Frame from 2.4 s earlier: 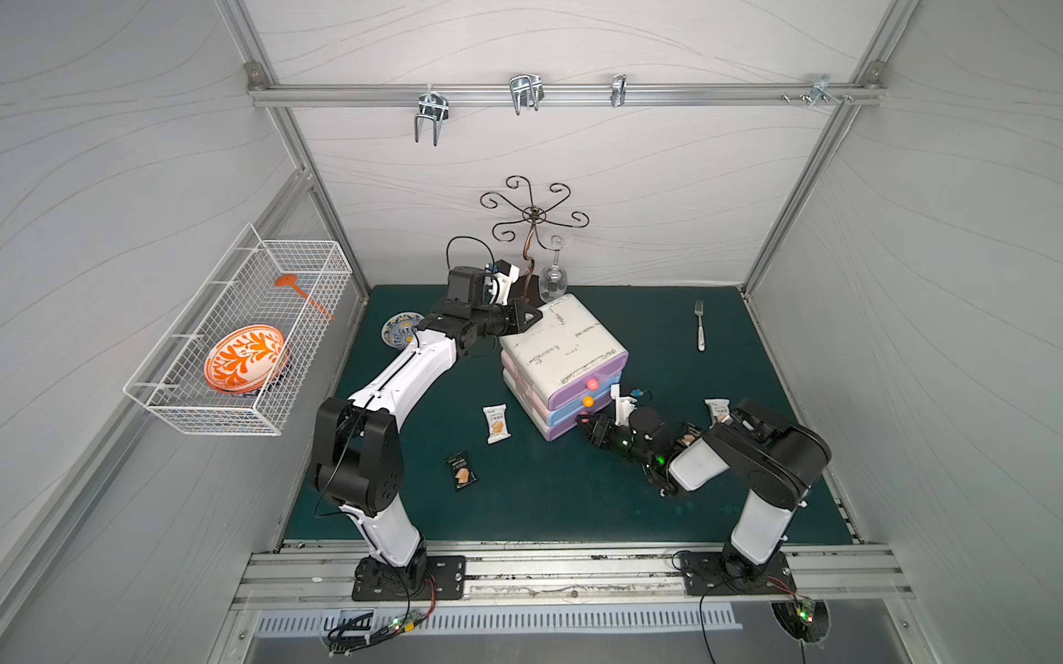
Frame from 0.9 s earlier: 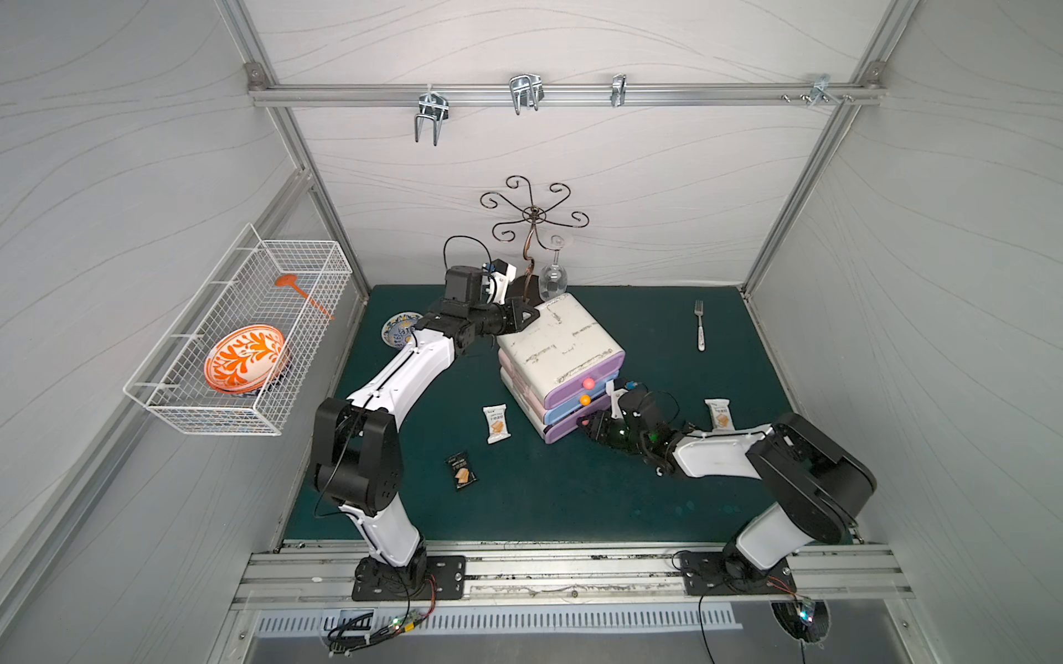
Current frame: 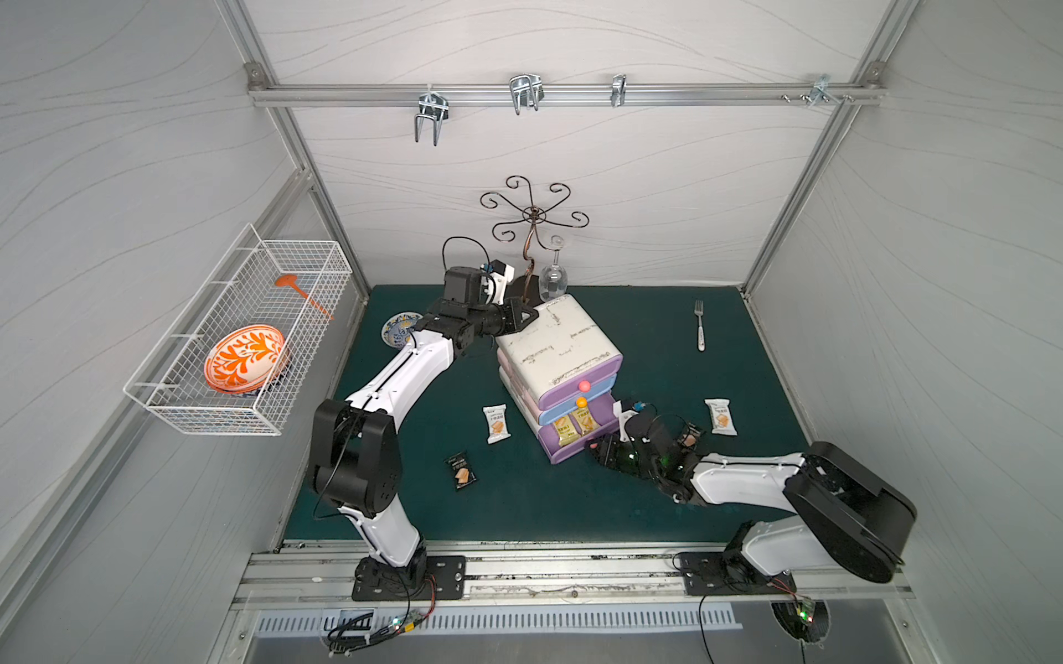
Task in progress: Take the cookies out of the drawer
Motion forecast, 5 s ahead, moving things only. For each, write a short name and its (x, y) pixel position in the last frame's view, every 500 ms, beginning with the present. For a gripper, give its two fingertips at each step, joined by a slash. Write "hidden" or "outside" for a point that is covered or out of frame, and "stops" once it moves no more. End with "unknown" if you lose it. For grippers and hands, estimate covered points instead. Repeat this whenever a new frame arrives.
purple drawer with pink knob: (568, 422) (576, 445) (581, 452) stops
yellow cookie packet: (585, 422) (590, 445) (593, 452) stops
yellow cookie packet: (565, 430) (566, 453) (571, 460) (574, 464) stops
left gripper: (538, 312)/(535, 319) (538, 314)/(535, 320) (540, 314)/(536, 320) (531, 323)/(528, 333) (510, 400)/(505, 414) (529, 461)/(521, 473) (556, 468)/(545, 481) (575, 468)/(560, 483) (569, 475)/(556, 489) stops
right gripper: (591, 448)/(596, 442) (593, 478)/(598, 471) (596, 486)/(601, 480) (603, 493)/(610, 480) (633, 492)/(639, 477) (636, 448)/(642, 431) (633, 431)/(639, 416) (630, 428)/(637, 413) (627, 435)/(635, 419) stops

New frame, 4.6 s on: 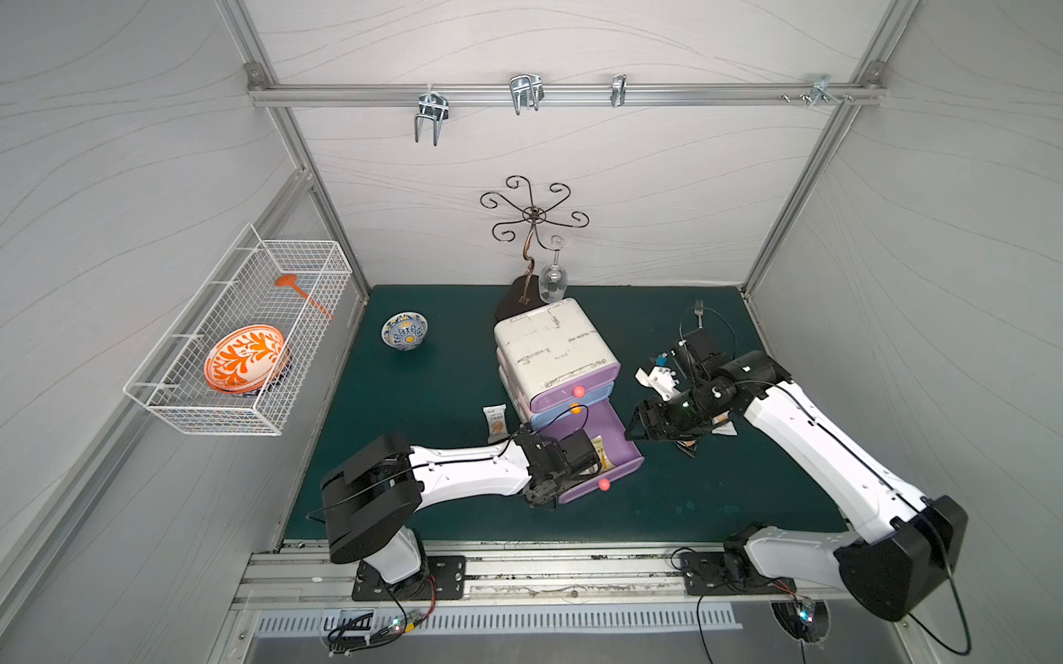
right gripper: (626, 437)/(635, 420) (625, 438)/(633, 422) (615, 452)/(625, 437) (611, 461)/(620, 447) (607, 459)/(616, 449) (601, 456)/(613, 447) (598, 458)/(611, 452) (598, 457)/(611, 451) (596, 453)/(610, 447) (595, 450)/(608, 444) (596, 443)/(607, 438)

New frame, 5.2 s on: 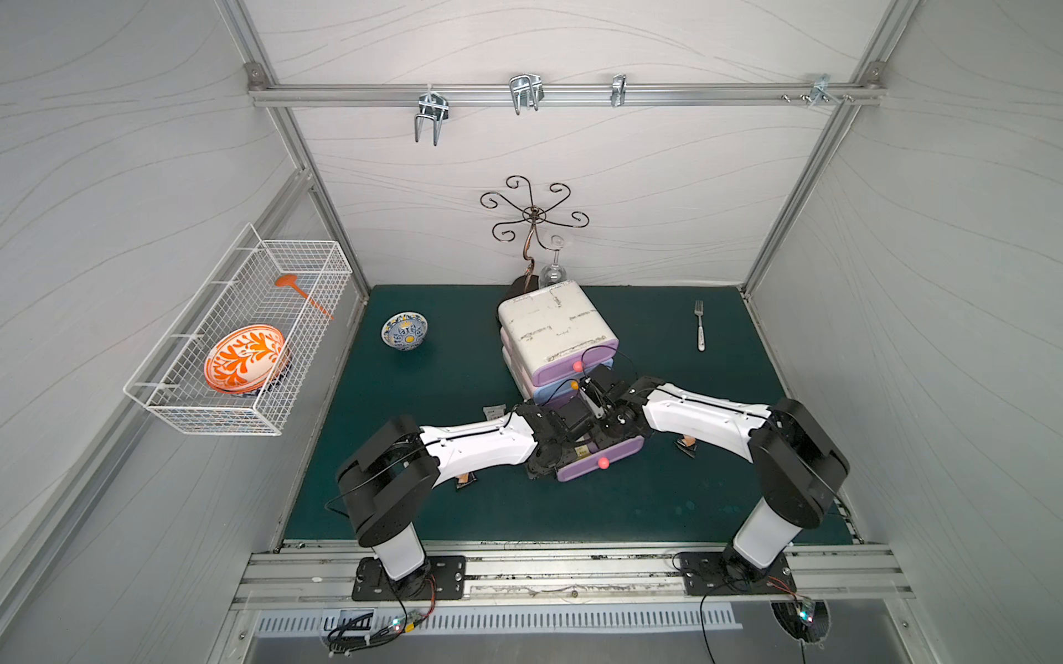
yellow cookie packet: hidden hidden (653, 382) (673, 405) stops
left gripper: (560, 456)/(551, 465) (561, 453)/(553, 462) (561, 450)/(553, 458) (563, 447)/(555, 455) (563, 447)/(555, 455) (563, 447)/(555, 455) (564, 445)/(556, 453) (566, 437)/(550, 448) (576, 432)/(556, 442) (586, 430)/(564, 441) (587, 430)/(563, 442)
right gripper: (596, 440)/(606, 435) (613, 421)/(623, 416) (646, 385)/(656, 382) (657, 379)/(673, 375) (623, 392)/(636, 387) (623, 407)/(636, 402) stops

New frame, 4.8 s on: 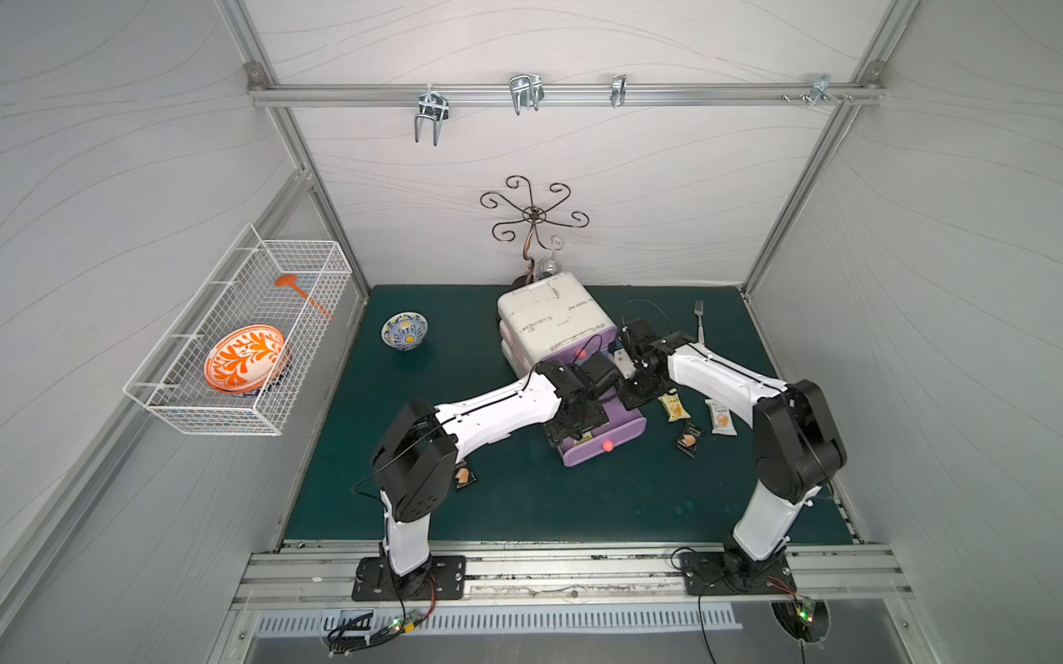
purple drawer with pink knob: (590, 417) (588, 417) (588, 418) (588, 417) (588, 418) (586, 416) (580, 410) (578, 408) (578, 408) (571, 398) (565, 390)
yellow cookie packet: (580, 428) (576, 430) (576, 433) (576, 432) (581, 410) (541, 446) (523, 476) stops
left gripper: (586, 430)/(563, 442) (588, 430)/(563, 442) (586, 432)/(568, 442) (584, 432)/(570, 439) (586, 412)/(575, 418) (547, 446)/(536, 453) (530, 476)/(517, 483) (561, 460)/(541, 471) (595, 473)/(578, 483) (592, 449)/(577, 458) (588, 415)/(575, 423)

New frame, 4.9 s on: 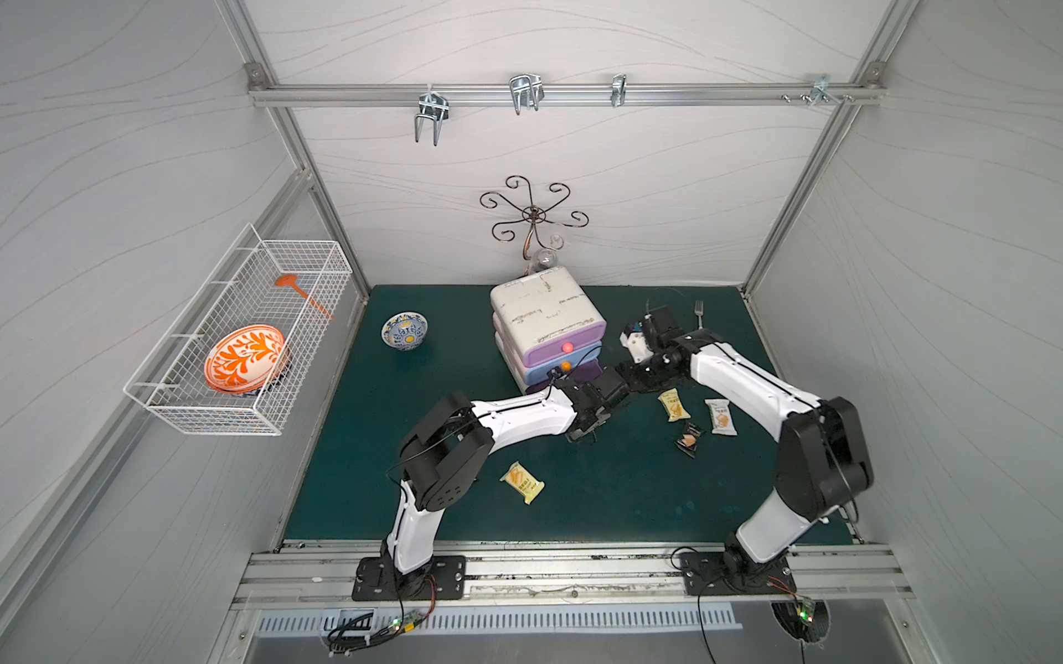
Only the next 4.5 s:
purple drawer with pink knob: (565, 390) (566, 391) (566, 392) (559, 380) (552, 369) stops
left gripper: (590, 430)/(576, 438) (579, 353)/(567, 363) (570, 292)/(558, 302) (565, 300)/(555, 309) (562, 305)/(554, 315) (561, 297)/(556, 310) (510, 320)/(515, 340) (427, 375)/(447, 394) (404, 391)/(441, 395) (390, 400)/(437, 395)
right gripper: (620, 388)/(633, 383) (620, 414)/(630, 407) (615, 435)/(623, 427) (592, 412)/(600, 404) (574, 393)/(581, 386) (587, 389)/(595, 380) (633, 387)/(641, 371) (669, 390)/(673, 370) (671, 398)/(678, 381) (673, 403)/(681, 388)

